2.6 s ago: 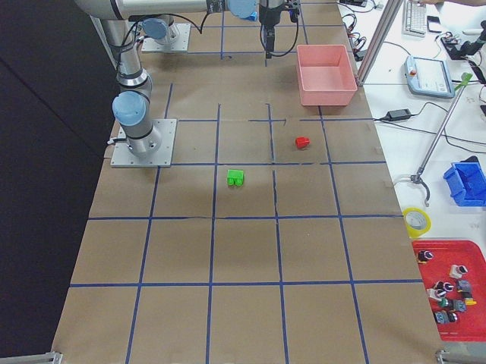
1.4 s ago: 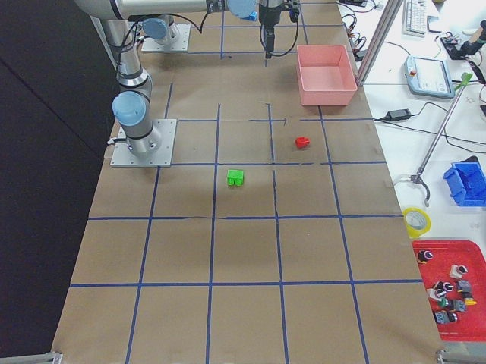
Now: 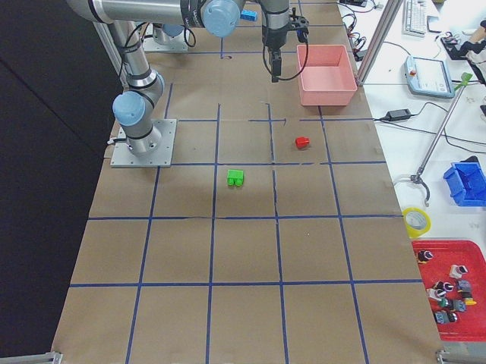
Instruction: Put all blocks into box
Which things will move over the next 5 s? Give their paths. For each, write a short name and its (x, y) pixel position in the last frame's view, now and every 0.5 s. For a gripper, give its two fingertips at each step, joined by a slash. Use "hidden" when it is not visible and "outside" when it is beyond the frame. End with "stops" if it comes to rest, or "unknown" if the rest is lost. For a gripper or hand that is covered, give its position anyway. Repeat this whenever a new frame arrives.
robot's left gripper: outside outside outside outside (257, 2)/(253, 8) (254, 9)/(250, 15) (253, 12)/(249, 18) (252, 15)/(248, 20) (252, 17)/(249, 20) (252, 14)/(249, 18) outside/(258, 2)
robot's right gripper: (270, 69)/(273, 86) (266, 82)/(269, 102) (255, 98)/(257, 117) (254, 114)/(254, 133) (252, 129)/(251, 149) (254, 152)/(252, 171) (248, 161)/(245, 179) (242, 166)/(239, 184) (238, 169)/(235, 186) (234, 171)/(231, 189) (233, 171)/(229, 189)

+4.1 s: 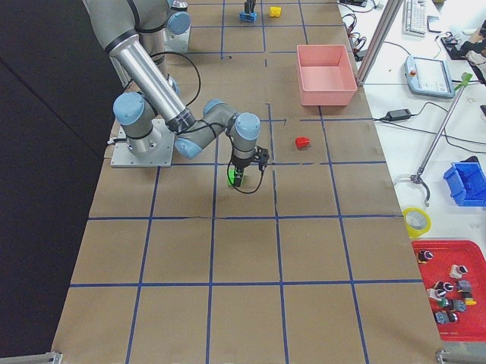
green block: (235, 177) (235, 177) (235, 177) (236, 177) (236, 177) (237, 177) (239, 174) (242, 171) (257, 158) (281, 125) (298, 84)
blue block: (248, 15) hidden hidden hidden hidden (317, 40) (318, 55) (316, 67) (315, 74) stops
robot's left gripper: (252, 16)/(249, 20) (253, 12)/(250, 16) outside outside (311, 4)/(314, 9) (318, 31)/(323, 37) (320, 51)/(325, 57) (321, 47)/(327, 56) (320, 23)/(326, 33) outside/(320, 2) outside
robot's right gripper: (237, 169)/(234, 187) (233, 171)/(230, 189) (232, 172)/(229, 189) (233, 172)/(230, 188) (233, 173)/(230, 188) (231, 176)/(229, 185) (230, 179)/(230, 182) (233, 178)/(232, 181) (247, 168)/(246, 172) (282, 122)/(282, 126) (298, 71)/(298, 75)

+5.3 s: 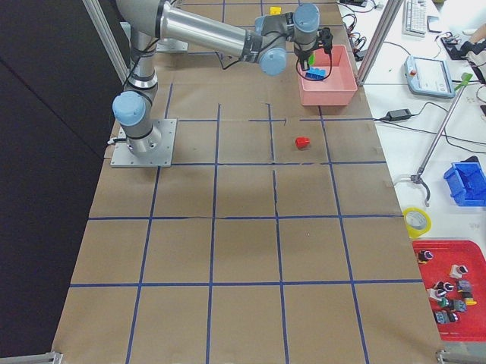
green block: (309, 58) (316, 71) (316, 78) (312, 81) (309, 83) hidden hidden hidden hidden (309, 83) (309, 83)
yellow block: (275, 11) (275, 11) (275, 11) (275, 11) (275, 11) (276, 10) (277, 9) (278, 8) hidden (313, 4) (315, 21)
robot's left gripper: outside outside outside/(277, 2) (279, 5)/(277, 12) (277, 9)/(275, 16) (276, 11)/(274, 16) (277, 11)/(275, 15) outside/(280, 3) outside outside/(309, 1) (320, 29)/(325, 34)
robot's right gripper: (312, 60)/(313, 63) (323, 63)/(324, 66) (321, 57)/(325, 72) (322, 55)/(327, 72) (321, 64)/(327, 80) (314, 86)/(321, 102) (304, 111)/(310, 127) (300, 123)/(306, 139) (295, 133)/(300, 150) stops

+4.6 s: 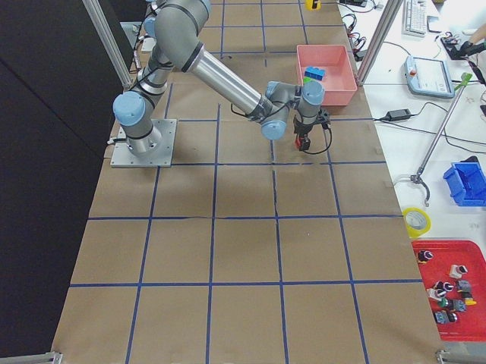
red block: (302, 142) (302, 142) (302, 142) (305, 133) (309, 117) (308, 89) (316, 74) (330, 65) (330, 71) (327, 80) (324, 89)
yellow block: (313, 4) (316, 27) (319, 50) hidden hidden hidden hidden hidden hidden hidden (315, 63)
robot's left gripper: (311, 4)/(314, 9) (322, 37)/(327, 42) (323, 48)/(328, 54) (324, 33)/(332, 42) outside/(322, 7) outside outside outside stops
robot's right gripper: (297, 134)/(301, 150) (296, 136)/(299, 149) (297, 139)/(299, 148) (304, 136)/(306, 142) (307, 118)/(309, 125) (303, 89)/(304, 95) (309, 68)/(309, 74) (318, 62)/(318, 69) (320, 58)/(320, 72) (311, 60)/(314, 78) (298, 58)/(303, 74)

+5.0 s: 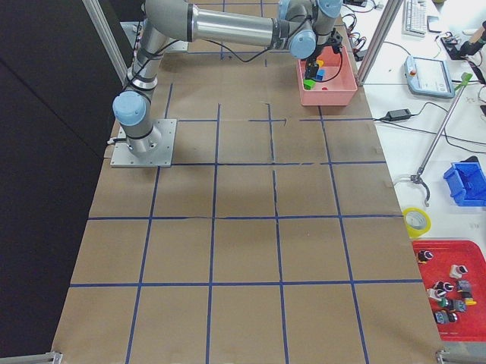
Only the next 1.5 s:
robot's right gripper: (299, 59)/(303, 75) (280, 46)/(284, 61) (263, 47)/(267, 62) (255, 48)/(258, 62)

